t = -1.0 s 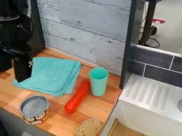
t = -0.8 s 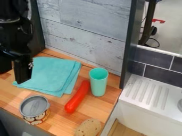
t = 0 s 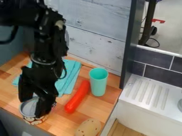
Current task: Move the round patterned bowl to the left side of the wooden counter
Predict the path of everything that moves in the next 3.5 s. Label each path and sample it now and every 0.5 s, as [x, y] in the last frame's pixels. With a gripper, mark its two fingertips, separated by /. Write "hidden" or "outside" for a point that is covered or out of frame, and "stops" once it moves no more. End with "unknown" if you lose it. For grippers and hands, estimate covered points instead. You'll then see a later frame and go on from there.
round patterned can with gray lid: [35, 110] [35, 110] [35, 110] [27, 106] [19, 102] [6, 94] [0, 87] [0, 87]
black robot gripper: [26, 101]/[41, 116] [29, 98]/[42, 115] [32, 102]/[45, 118] [23, 100]/[37, 114] [14, 97]/[29, 110] [2, 91]/[16, 102] [0, 83]/[6, 93] [0, 72]/[2, 81]

